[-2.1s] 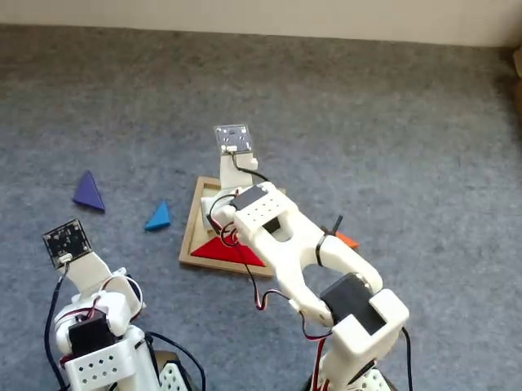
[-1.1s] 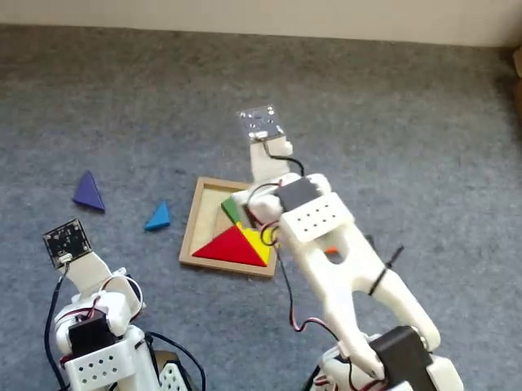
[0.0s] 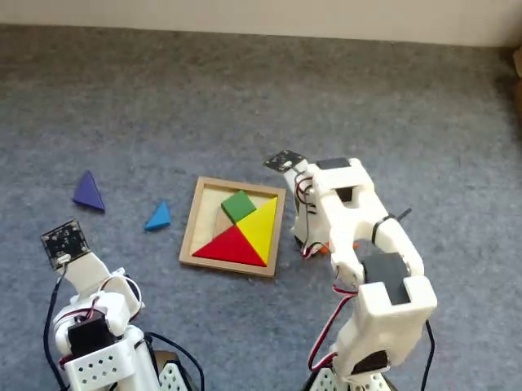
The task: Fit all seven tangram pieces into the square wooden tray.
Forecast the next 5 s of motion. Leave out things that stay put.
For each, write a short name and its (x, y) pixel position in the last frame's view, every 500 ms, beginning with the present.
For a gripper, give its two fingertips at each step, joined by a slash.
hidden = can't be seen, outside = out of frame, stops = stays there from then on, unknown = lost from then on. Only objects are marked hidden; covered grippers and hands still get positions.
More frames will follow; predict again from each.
orange parallelogram: (336, 243) (332, 251) (330, 258) (332, 260) (335, 260) (308, 244) (274, 224) hidden hidden (206, 219) (206, 219)
right gripper: (316, 257)/(336, 242) (314, 230)/(338, 221) (311, 237)/(339, 226) (315, 261)/(343, 245) (323, 265)/(344, 251) (298, 248)/(317, 238) (264, 227)/(284, 220) (228, 219)/(248, 216) (203, 221)/(224, 221) (197, 222)/(220, 222) (228, 210)/(248, 210)

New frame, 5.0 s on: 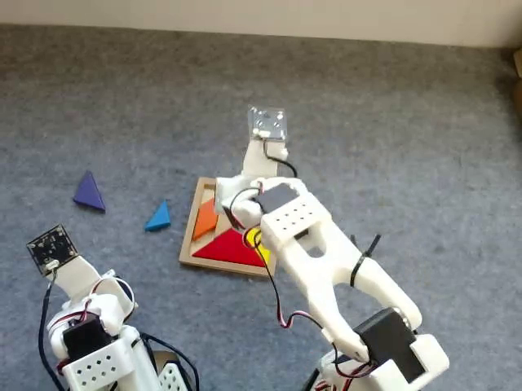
orange parallelogram: (206, 219) (206, 218) (203, 224) (200, 231) stops
right gripper: (228, 210)/(248, 210) (220, 220)/(235, 219) (217, 228)/(231, 226) (214, 237)/(227, 232) (226, 204)/(237, 200) (272, 184)/(279, 180) (312, 196)/(318, 194) (313, 196)/(319, 193) (310, 246)/(316, 243) (311, 272)/(318, 270) (311, 277)/(318, 275)

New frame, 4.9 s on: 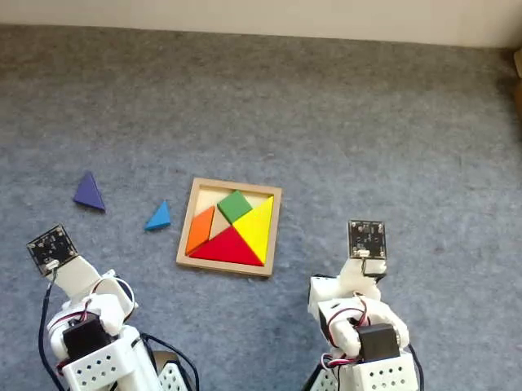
left gripper: (113, 288)/(122, 283) (113, 288)/(122, 283) (119, 285)/(127, 280) (144, 279)/(153, 278) (125, 258)/(135, 258) (119, 240)/(130, 242) (128, 232)/(148, 239) (140, 223)/(167, 234) (145, 217)/(174, 230) (148, 216)/(172, 229) (151, 208)/(171, 219)

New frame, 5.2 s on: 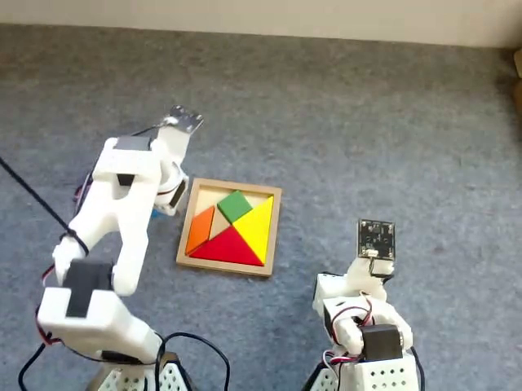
small blue triangle: (162, 208) hidden hidden hidden hidden (253, 210) (255, 204) (258, 197) (258, 196) stops
left gripper: (153, 203)/(171, 213) (189, 199)/(199, 213) (224, 199)/(227, 215) (243, 198)/(243, 215) (246, 195)/(248, 211) (245, 195)/(249, 210) (246, 198)/(250, 210) (248, 197)/(253, 208) (249, 197)/(254, 207) (249, 196)/(254, 206) (248, 193)/(253, 201)

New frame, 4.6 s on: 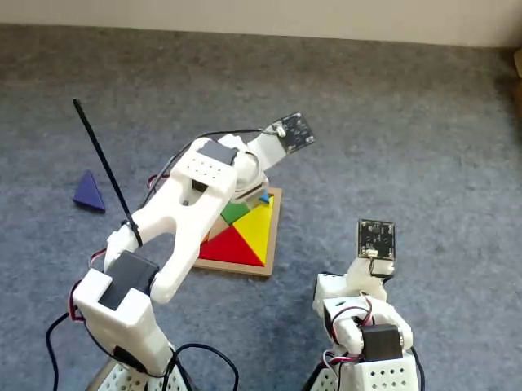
left gripper: (249, 196)/(254, 205) (247, 192)/(253, 200) (246, 188)/(252, 195) (244, 189)/(251, 196) (243, 199)/(250, 206) (241, 187)/(247, 194) (236, 192)/(242, 199) (235, 195)/(242, 201) (237, 199)/(244, 205) (237, 202)/(243, 209) (241, 192)/(247, 198)

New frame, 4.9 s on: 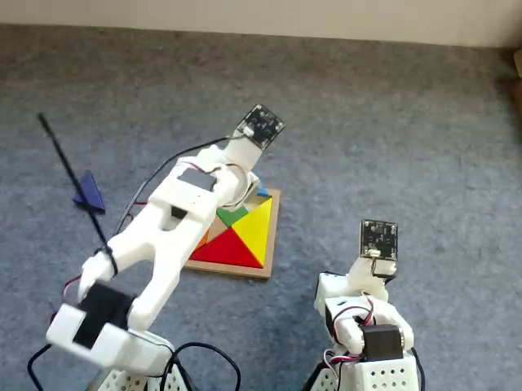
small blue triangle: (255, 189) (254, 193) (253, 198) (253, 200) (251, 203) stops
left gripper: (241, 191)/(247, 198) (241, 194)/(247, 201) (241, 197)/(247, 203) (242, 193)/(249, 200) (241, 202)/(248, 208) (199, 206)/(212, 211) (130, 208)/(156, 210) (74, 210)/(108, 210) (69, 204)/(103, 202) (73, 198)/(109, 195) (76, 196)/(113, 195)

